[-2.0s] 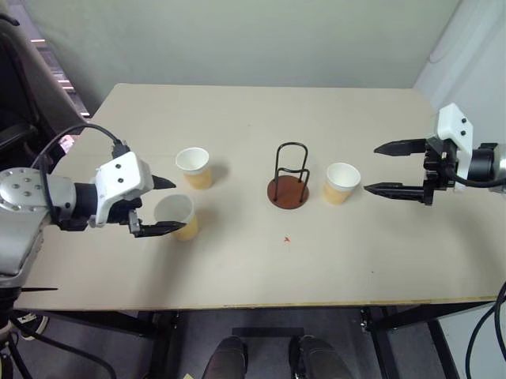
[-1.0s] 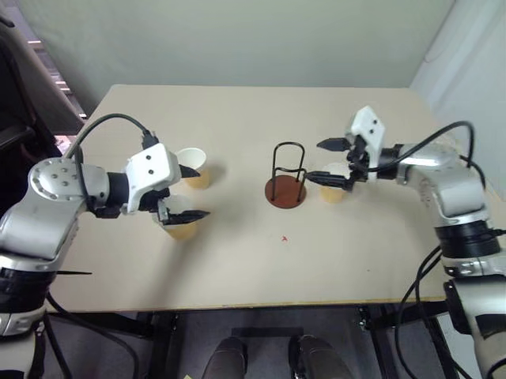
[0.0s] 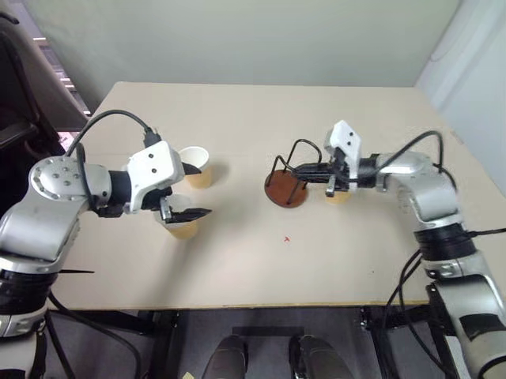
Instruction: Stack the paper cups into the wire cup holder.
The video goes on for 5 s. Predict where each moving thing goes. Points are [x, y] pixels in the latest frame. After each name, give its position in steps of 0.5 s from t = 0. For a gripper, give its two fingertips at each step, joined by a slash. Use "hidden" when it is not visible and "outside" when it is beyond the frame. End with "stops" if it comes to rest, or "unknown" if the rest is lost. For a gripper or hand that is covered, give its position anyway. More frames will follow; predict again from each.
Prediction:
wire cup holder with wooden base: [291, 178] [274, 218] [280, 227] stops
yellow and white paper cup: [341, 183] [341, 183] [341, 183] [341, 183] [341, 183] [344, 170] [336, 159] [306, 179] [286, 216] [282, 224] [282, 224]
left gripper: [202, 172]/[212, 211] [217, 200]/[218, 241] [223, 209]/[221, 250] [226, 199]/[227, 240] [225, 188]/[230, 228] [218, 188]/[225, 228] [210, 187]/[217, 226] [195, 190]/[202, 228] [185, 191]/[188, 232] [186, 206]/[184, 242] [188, 226]/[190, 238]
right gripper: [293, 169]/[291, 174] [287, 217]/[287, 224] [289, 224]/[296, 242] [310, 191]/[318, 227] [336, 165]/[333, 193] [337, 169]/[333, 184] [338, 162]/[328, 174] [314, 179]/[303, 197] [303, 170]/[307, 212] [324, 151]/[327, 203] [336, 143]/[331, 192]

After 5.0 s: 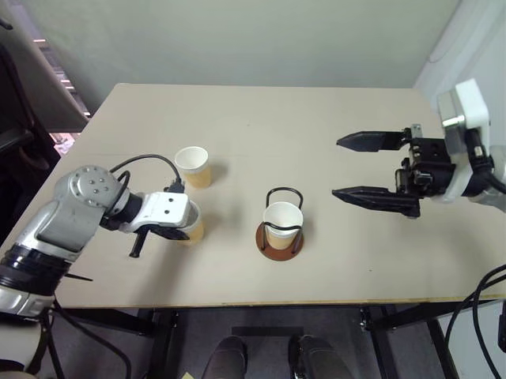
wire cup holder with wooden base: [281, 227] [289, 229] [291, 232] [295, 234] [292, 235] [297, 235] stops
yellow and white paper cup: [282, 224] [290, 226] [294, 230] [299, 233] [295, 232] [300, 233] stops
yellow and white paper cup: [183, 221] [254, 89] [295, 180] [299, 210] [295, 226] [301, 229] [303, 229] stops
yellow and white paper cup: [195, 167] [203, 166] [202, 167] [207, 169] [201, 170] [207, 170] [207, 170] [221, 160] [271, 141] [318, 178] [301, 198]
left gripper: [188, 226]/[190, 238] [236, 89]/[258, 119] [285, 181]/[291, 202] [295, 209]/[286, 222] [264, 154]/[253, 186] [223, 148]/[224, 179] [215, 164]/[218, 185] [224, 163]/[231, 175] [265, 145]/[275, 163] [309, 184]/[309, 204] [299, 210]/[286, 225]
right gripper: [336, 143]/[331, 192] [365, 142]/[355, 190] [389, 146]/[368, 196] [390, 151]/[368, 198] [384, 152]/[363, 201] [376, 152]/[358, 200] [373, 154]/[355, 202] [376, 154]/[357, 200] [392, 150]/[369, 197] [420, 156]/[393, 203] [426, 161]/[396, 208]

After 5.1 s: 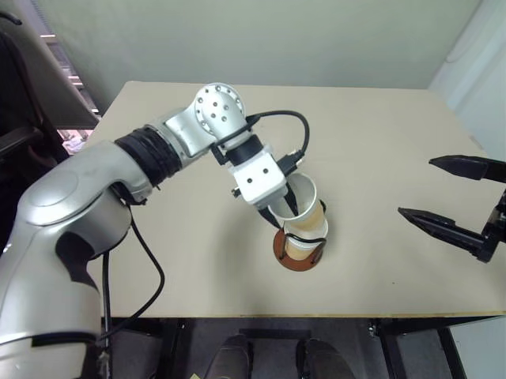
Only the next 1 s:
yellow and white paper cup: [297, 202] [306, 226] [301, 227]
left gripper: [297, 216]/[281, 229] [323, 199]/[283, 227] [233, 187]/[223, 227]
right gripper: [428, 162]/[397, 209] [420, 157]/[392, 205] [383, 167]/[371, 204]

